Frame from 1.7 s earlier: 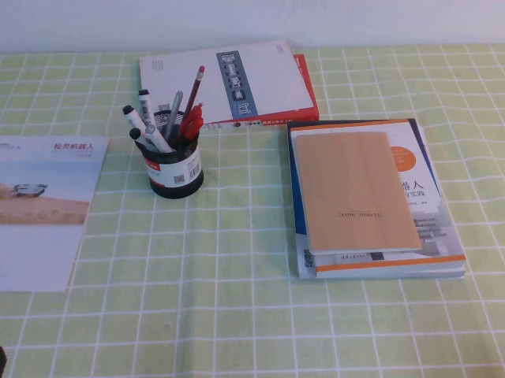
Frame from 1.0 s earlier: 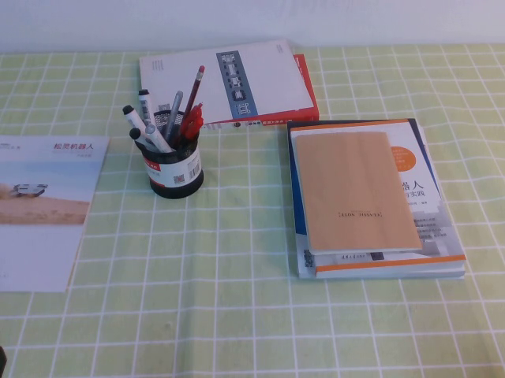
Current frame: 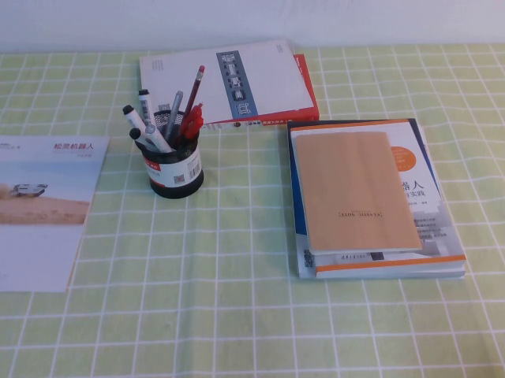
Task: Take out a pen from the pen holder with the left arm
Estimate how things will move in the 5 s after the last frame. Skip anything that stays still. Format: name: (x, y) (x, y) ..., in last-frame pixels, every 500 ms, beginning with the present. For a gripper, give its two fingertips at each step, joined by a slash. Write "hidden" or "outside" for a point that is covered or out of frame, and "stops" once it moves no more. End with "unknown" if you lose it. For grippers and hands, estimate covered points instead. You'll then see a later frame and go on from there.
robot's left gripper: outside (14, 187)/(14, 187) (138, 155)/(138, 155) (166, 171)/(166, 171) (125, 135)/(162, 141) (150, 115)/(187, 122) (141, 114)/(175, 118) (141, 120)/(169, 121) (140, 125)/(168, 126) (140, 117)/(167, 117) (152, 125)/(161, 125)

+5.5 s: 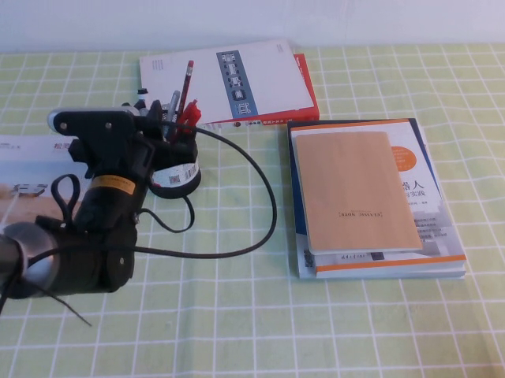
white pen: hidden hidden (176, 186) (223, 250) (242, 219) (240, 225) (237, 231) stops
robot's left gripper: (148, 107)/(155, 107) (131, 61)/(139, 62) (175, 141)/(183, 143) (251, 194)/(257, 196) (254, 174)/(260, 175) (247, 190)/(254, 191) (244, 190)/(256, 193) (242, 178)/(259, 184) (212, 214)/(212, 214) (153, 247)/(153, 247) (149, 209)/(149, 210)

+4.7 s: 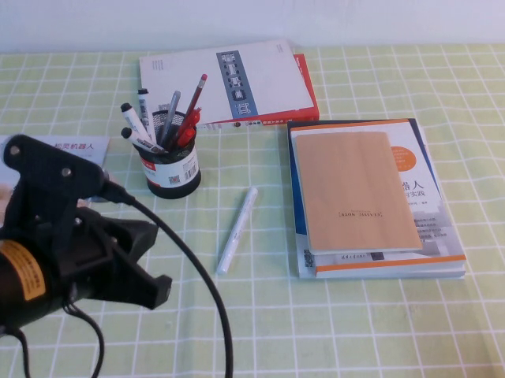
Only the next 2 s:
robot's left gripper: (149, 232)/(149, 232) (85, 216)/(86, 216) outside outside outside

